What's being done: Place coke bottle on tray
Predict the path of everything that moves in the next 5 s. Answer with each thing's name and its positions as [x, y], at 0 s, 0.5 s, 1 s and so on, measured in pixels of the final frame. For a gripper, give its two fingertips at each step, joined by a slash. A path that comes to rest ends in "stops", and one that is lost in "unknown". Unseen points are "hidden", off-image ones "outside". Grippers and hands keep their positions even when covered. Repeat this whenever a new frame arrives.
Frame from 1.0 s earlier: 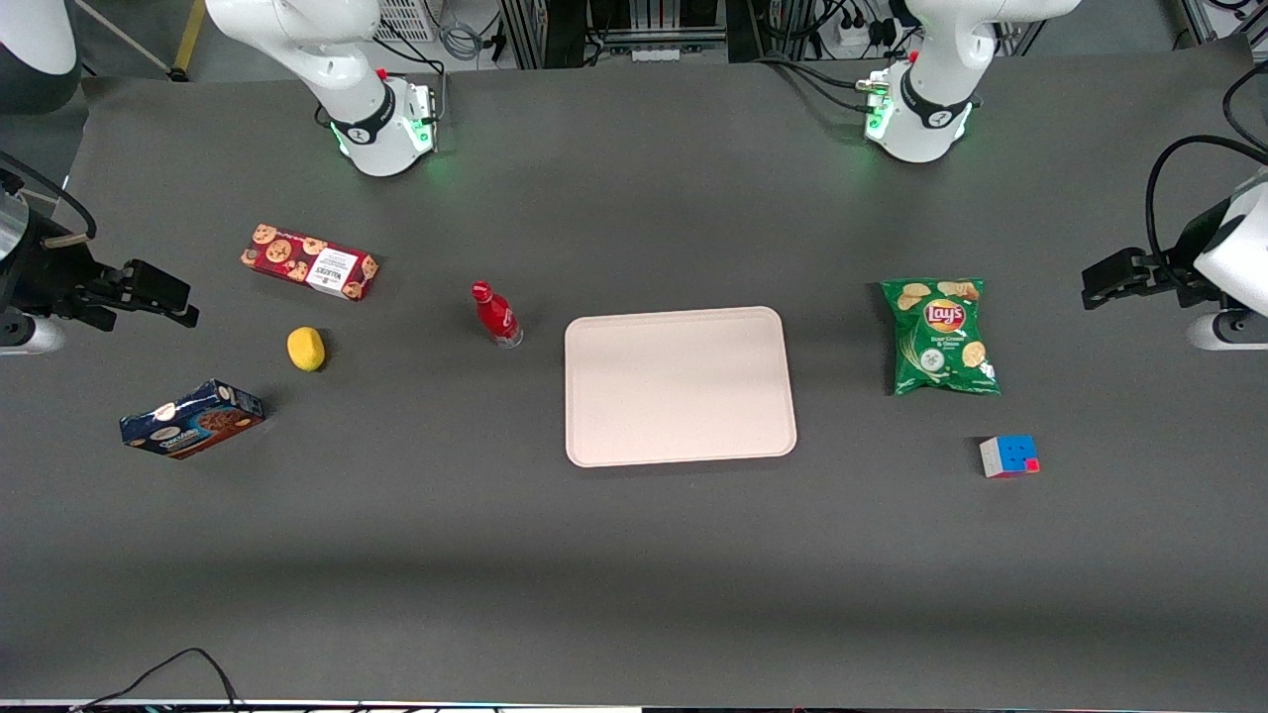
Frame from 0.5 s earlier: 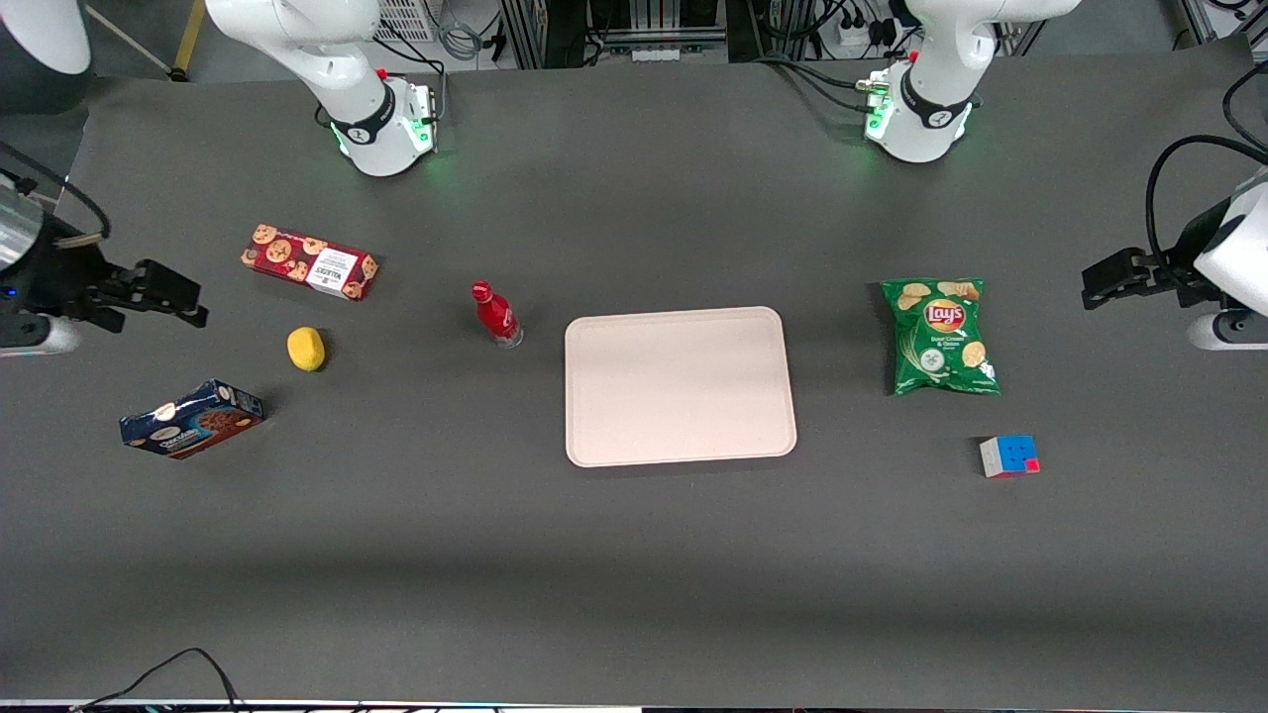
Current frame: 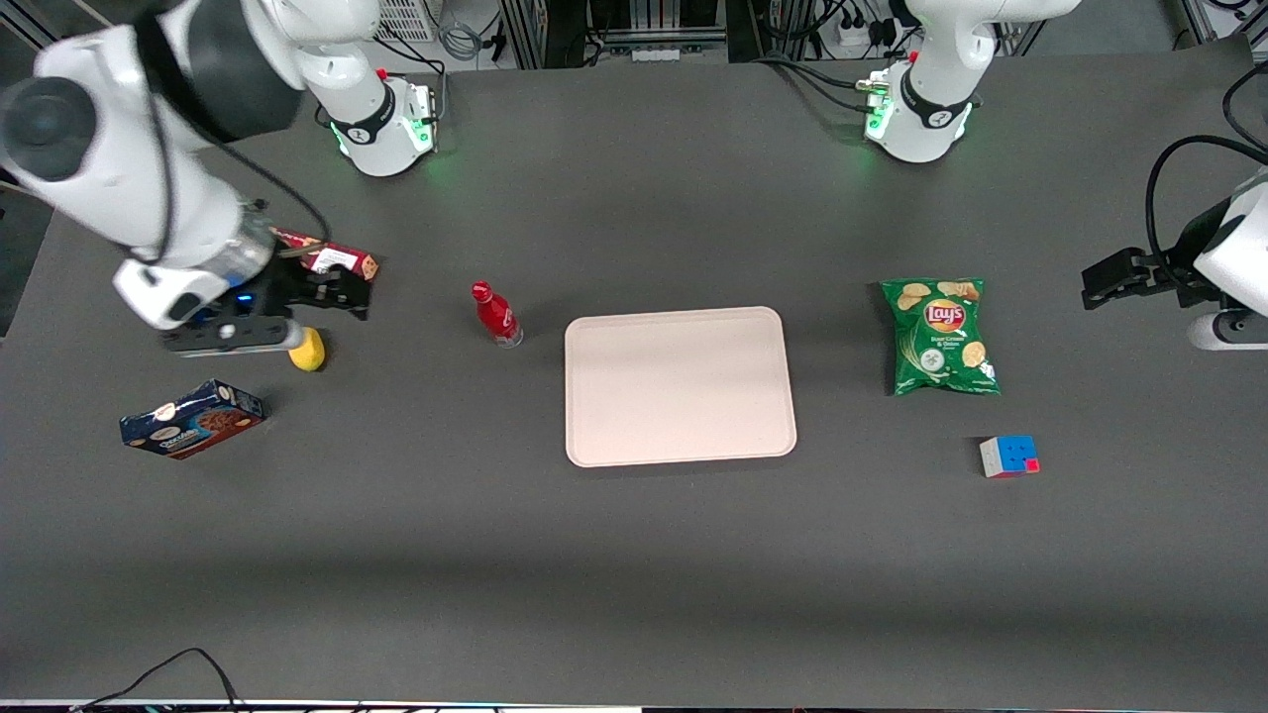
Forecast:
red coke bottle: [497, 315] [497, 315] [497, 315] [497, 315] [497, 315] [497, 317] [485, 308] [462, 262] [520, 303] [568, 361] [591, 389]
gripper: [293, 320]/[363, 314] [408, 296]/[469, 293] [438, 296]/[494, 293] [447, 294]/[502, 291] [456, 299]/[503, 295] [473, 302]/[493, 300] [464, 292]/[484, 291] [430, 231]/[455, 229] [489, 279]/[515, 278] [556, 357]/[579, 357] [581, 378]/[602, 379]

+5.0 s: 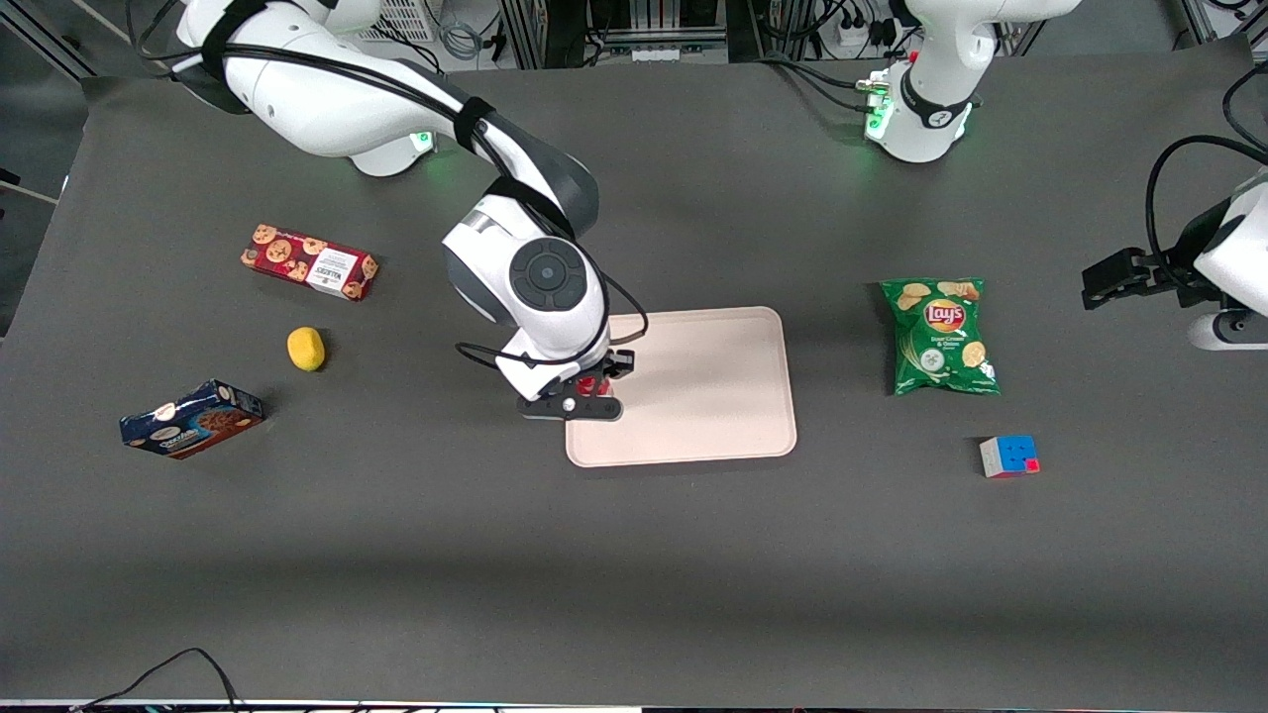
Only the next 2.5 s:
gripper: [581, 379]/[602, 380] [581, 379]/[602, 381] [588, 387]/[609, 389] [576, 388]/[620, 392] [515, 390]/[581, 398] [337, 354]/[408, 358]

